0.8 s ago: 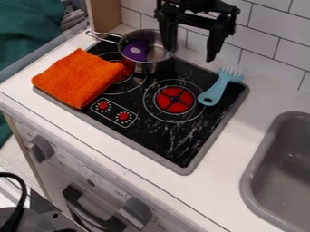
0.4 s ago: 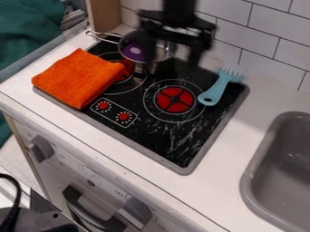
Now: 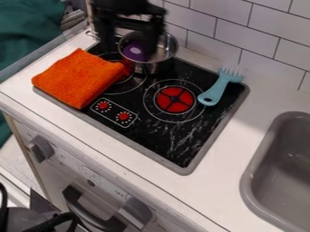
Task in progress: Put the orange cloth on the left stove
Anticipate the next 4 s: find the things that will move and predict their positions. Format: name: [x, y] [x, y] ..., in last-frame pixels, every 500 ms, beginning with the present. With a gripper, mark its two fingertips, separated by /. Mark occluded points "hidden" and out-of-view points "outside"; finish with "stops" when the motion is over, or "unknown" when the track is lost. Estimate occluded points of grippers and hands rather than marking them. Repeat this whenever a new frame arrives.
orange cloth: [78, 77] [78, 78] [78, 78] [78, 78] [88, 88] [100, 101] [112, 114] [145, 118] [155, 120]
black robot gripper: [108, 49]/[150, 55] [93, 58]/[131, 66] [78, 68]/[113, 78] [64, 77]/[95, 90] [74, 90]/[106, 103] [91, 104]/[125, 117] [108, 118]/[144, 131] [142, 127]/[178, 143] [151, 126]/[189, 142]

